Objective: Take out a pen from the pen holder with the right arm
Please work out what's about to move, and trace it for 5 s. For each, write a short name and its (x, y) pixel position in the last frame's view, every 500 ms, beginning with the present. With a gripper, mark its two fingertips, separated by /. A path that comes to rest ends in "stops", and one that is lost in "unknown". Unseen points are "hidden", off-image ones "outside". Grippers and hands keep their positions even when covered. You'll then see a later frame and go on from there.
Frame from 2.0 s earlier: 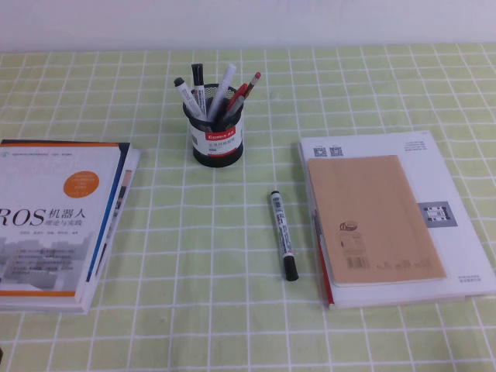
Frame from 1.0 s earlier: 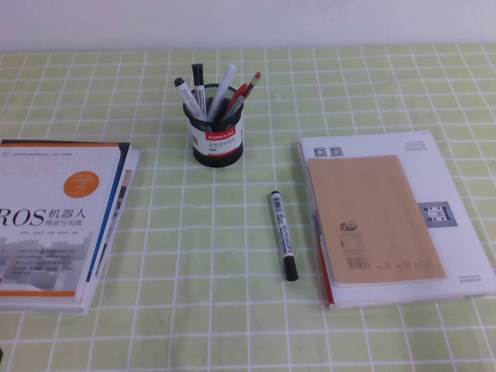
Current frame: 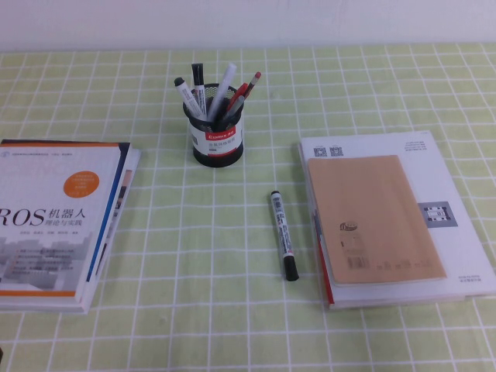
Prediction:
red pencil: (232, 113) (232, 113) (232, 113) (232, 113) (232, 113) (232, 113) (233, 110) (232, 101) (228, 66) (287, 55) (316, 137)
black robot gripper: outside outside (290, 126)/(318, 116) (254, 97)/(288, 86) (243, 75)/(277, 68) (237, 72)/(267, 68) (241, 71)/(259, 68) (242, 55)/(251, 53) (233, 13)/(242, 10) (288, 4)/(298, 3) (308, 78)/(317, 77)

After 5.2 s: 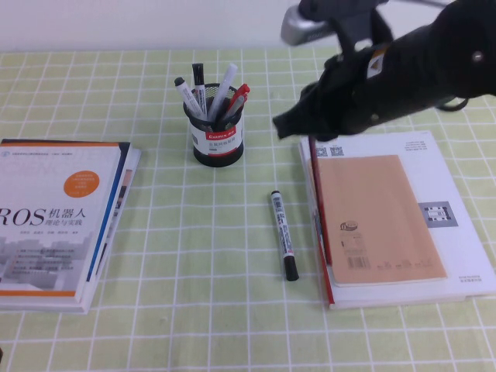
red pencil: (319, 195) (270, 222) (272, 230) (270, 238) (243, 245) stops
black robot gripper: (306, 129)/(315, 128) (258, 159)/(268, 157) (255, 173)/(266, 171) (252, 186)/(265, 184) (248, 183)/(274, 182) (309, 199)/(332, 201) (415, 285)/(435, 288) (482, 363)/(494, 364) outside outside outside

